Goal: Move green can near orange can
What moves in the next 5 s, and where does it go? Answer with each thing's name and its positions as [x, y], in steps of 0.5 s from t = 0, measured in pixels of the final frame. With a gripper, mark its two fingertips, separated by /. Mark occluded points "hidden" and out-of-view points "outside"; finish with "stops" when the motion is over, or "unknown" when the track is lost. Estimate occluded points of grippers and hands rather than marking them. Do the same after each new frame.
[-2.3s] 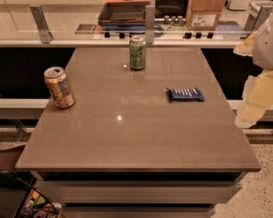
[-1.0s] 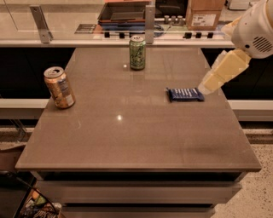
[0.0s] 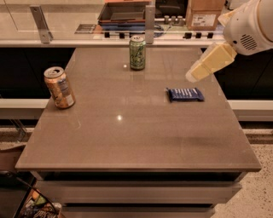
robot gripper: [189, 78]/[218, 19] [175, 74]/[206, 21] [161, 69]/[193, 23] [147, 64]/[180, 24] [134, 57]/[165, 28] [129, 56]/[157, 31] [126, 56]/[151, 34] [124, 55]/[147, 35] [122, 54]/[144, 36] [123, 52]/[142, 37] [124, 50]/[137, 40]

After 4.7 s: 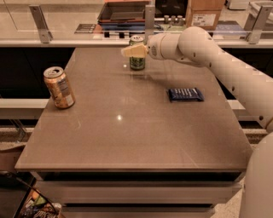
green can: [137, 53] [136, 53] [135, 53] [134, 53] [132, 52] [129, 53] [122, 57] [111, 66] [100, 74] [93, 81] [91, 85]
robot gripper: [123, 52]/[142, 37] [124, 50]/[134, 41] [125, 49]/[131, 43] [124, 48]/[129, 43] [122, 48]/[128, 42] [118, 49]/[124, 42] [110, 53]/[116, 46] [97, 62]/[104, 54] [85, 70]/[93, 61] [78, 77]/[86, 68] [75, 81]/[84, 72]

